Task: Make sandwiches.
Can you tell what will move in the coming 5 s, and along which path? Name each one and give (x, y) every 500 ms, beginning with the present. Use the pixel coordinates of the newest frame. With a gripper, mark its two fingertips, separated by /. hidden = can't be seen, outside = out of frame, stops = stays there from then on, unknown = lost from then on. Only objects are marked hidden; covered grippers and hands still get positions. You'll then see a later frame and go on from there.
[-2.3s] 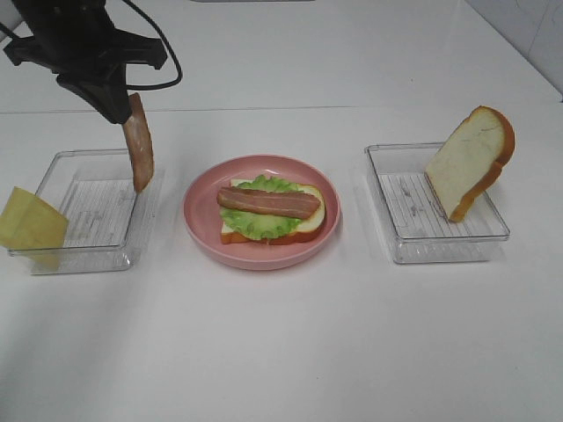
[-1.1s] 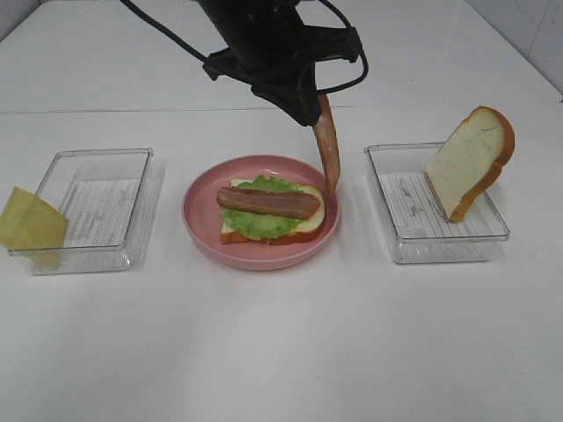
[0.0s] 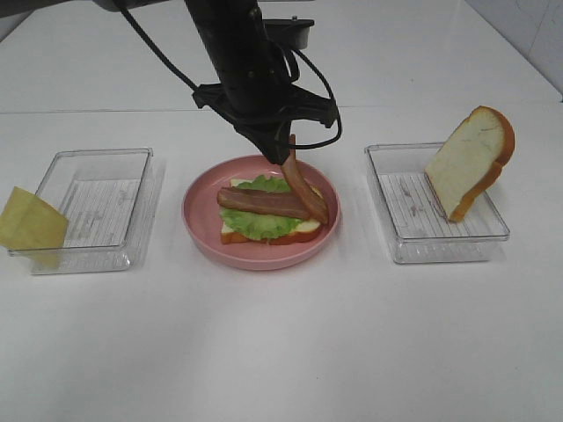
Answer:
bacon strip: (302, 185) (289, 183) (280, 191) (274, 199) (268, 203) stops
left gripper: (275, 164)/(283, 163) (258, 162)/(265, 162) (249, 171)/(256, 171) (239, 176)/(262, 181) (216, 170)/(274, 186) (170, 139)/(247, 156) outside outside (0, 202)/(18, 212) (0, 206)/(22, 215) (0, 212)/(29, 220)

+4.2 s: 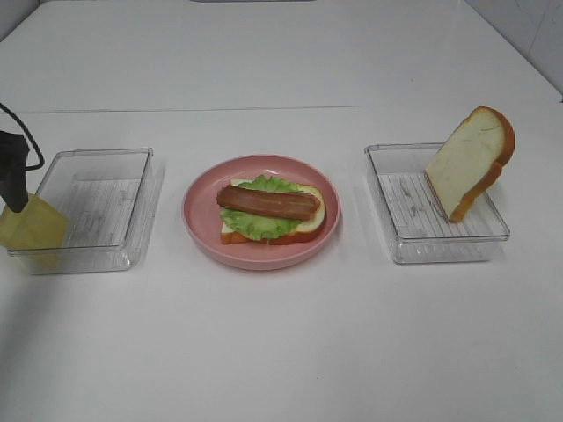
yellow cheese slice: (33, 226) (33, 226) (33, 226) (35, 226) (36, 222) (30, 195) (117, 144) (211, 117) (290, 150) (297, 182) (285, 195)
left gripper: (0, 202)/(18, 212) (0, 208)/(25, 217) (0, 215)/(32, 221) (4, 219)/(30, 222) (15, 216)/(24, 219) (13, 187)/(22, 190) (104, 137)/(112, 136) (203, 110)/(210, 107) (284, 143)/(291, 139) (292, 175)/(299, 170) (268, 191)/(275, 187)

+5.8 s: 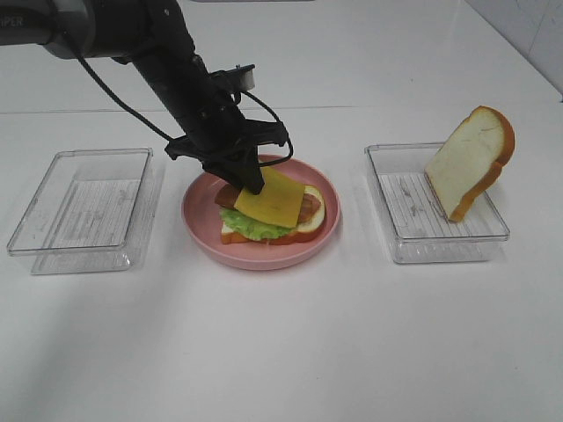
left gripper: (253, 193)/(259, 191) (204, 154)/(274, 154) (99, 95)/(177, 100) (4, 81)/(53, 82) (0, 101)/(4, 104) outside outside outside outside outside outside

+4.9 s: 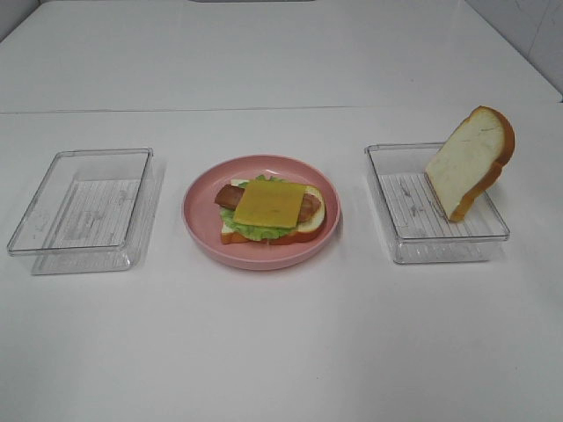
white bread slice: (471, 164) (471, 164) (471, 164) (471, 164) (471, 164) (470, 141) (467, 93) (399, 87) (309, 113) (282, 148) (262, 175)
right gripper: outside (486, 102)/(561, 110) (478, 114)/(546, 127) (457, 141)/(521, 157) (464, 148)/(500, 158) (471, 127)/(490, 133) (473, 78)/(492, 86) (408, 72)/(425, 83) (321, 98)/(335, 112) (292, 132)/(307, 147) (272, 160)/(287, 175)

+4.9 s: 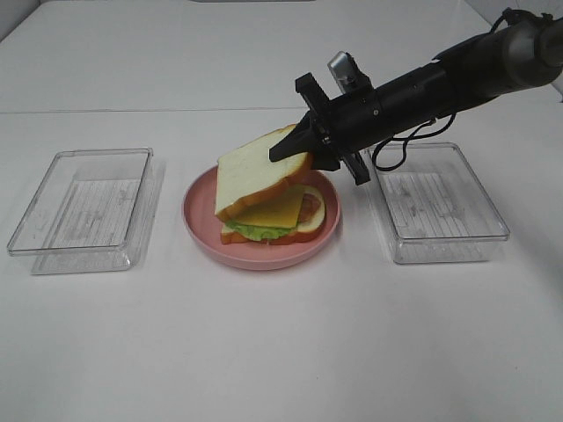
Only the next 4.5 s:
white bread slice: (262, 173) (263, 182) (269, 189) (272, 191) stops
right gripper: (271, 157)/(287, 172) (274, 168)/(289, 182) (274, 174)/(304, 193) (286, 166)/(323, 188) (330, 123)/(386, 137) (445, 99)/(515, 105) (527, 128)/(559, 134) outside outside outside

